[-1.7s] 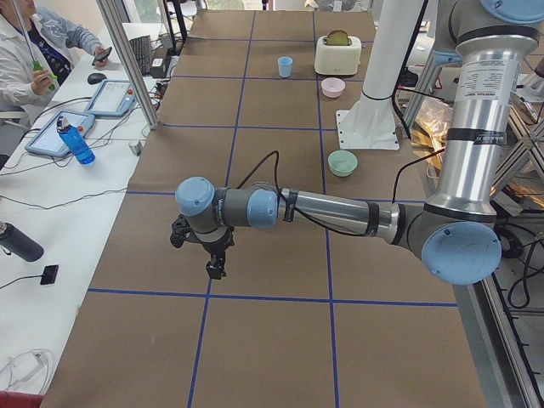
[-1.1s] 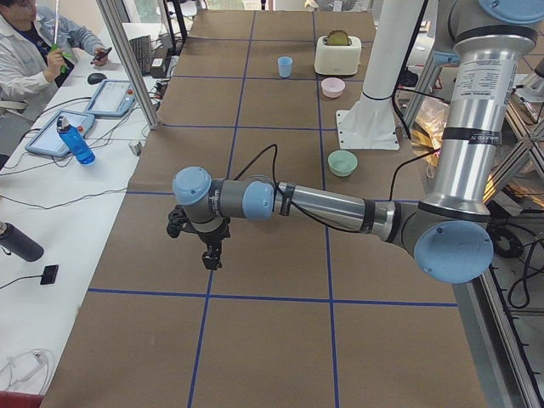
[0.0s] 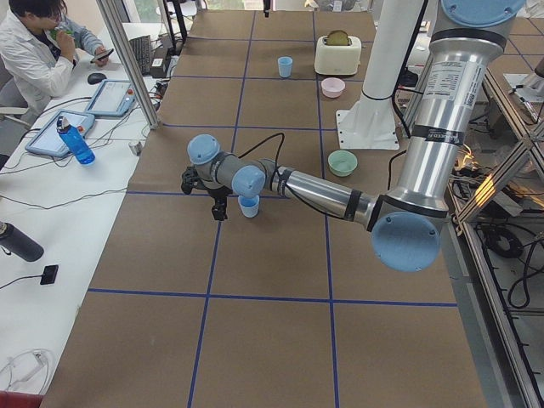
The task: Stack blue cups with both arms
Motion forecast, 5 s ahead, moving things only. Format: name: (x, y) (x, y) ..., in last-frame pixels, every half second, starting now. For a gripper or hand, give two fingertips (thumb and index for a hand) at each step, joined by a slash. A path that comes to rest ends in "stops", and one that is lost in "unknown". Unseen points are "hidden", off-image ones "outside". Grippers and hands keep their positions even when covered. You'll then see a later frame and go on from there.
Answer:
light blue cup: (249, 206) (249, 206) (249, 206) (249, 206) (248, 199) (248, 188) (250, 159) (252, 131) (257, 124) (262, 118) (264, 117)
left gripper: (219, 220)/(223, 218) (227, 219)/(231, 216) (236, 218)/(239, 215) (244, 217)/(247, 213) (244, 210)/(247, 207) (244, 197)/(246, 195) (248, 166)/(250, 164) (251, 136)/(254, 134) (256, 128)/(259, 127) (261, 122)/(264, 121) (263, 120)/(266, 119)
right gripper: (266, 17)/(268, 16) (270, 24)/(272, 23) (274, 30)/(276, 29) (278, 37)/(281, 36) (281, 41)/(284, 41) (283, 46)/(286, 45) (283, 50)/(286, 50) (283, 55)/(286, 54) (283, 58)/(286, 57) stops

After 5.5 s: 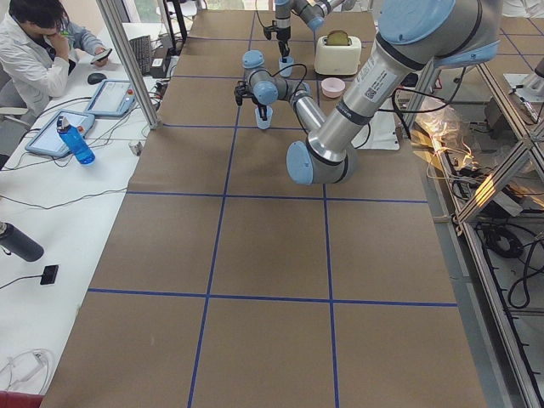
light blue cup: (286, 66) (283, 64) (278, 69) (273, 76) (268, 82) (266, 89) (265, 97) (264, 104) (264, 108) (264, 113) (263, 117)
left gripper: (263, 121)/(266, 120) (261, 122)/(266, 121) (254, 136)/(259, 135) (246, 152)/(251, 150) (238, 167)/(243, 165) (235, 177)/(240, 175) (232, 187)/(237, 185) (229, 196)/(234, 195) stops
right gripper: (284, 61)/(286, 60) (280, 59)/(283, 58) (275, 64)/(278, 63) (271, 70)/(273, 70) (266, 77)/(269, 76) (265, 84)/(267, 83) (263, 91)/(266, 90) (262, 98)/(264, 97) stops

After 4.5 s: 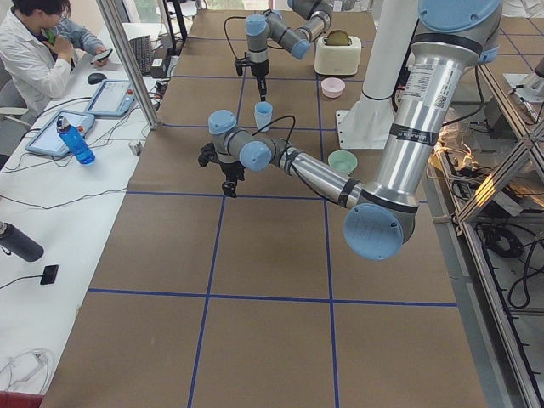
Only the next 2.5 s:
left gripper: (229, 197)/(234, 196) (226, 198)/(231, 196) (214, 216)/(220, 213) (201, 236)/(207, 233) (201, 260)/(207, 256) (205, 274)/(211, 270)
right gripper: (262, 101)/(265, 100) (260, 101)/(264, 100) (249, 76)/(252, 75) (236, 46)/(239, 46) (240, 25)/(242, 24) (247, 16)/(250, 15)
hand on the left: (60, 38)/(66, 39) (63, 34)/(68, 32) (62, 30)/(69, 28) (61, 27)/(69, 23) (57, 33)/(65, 33) (54, 39)/(61, 43)

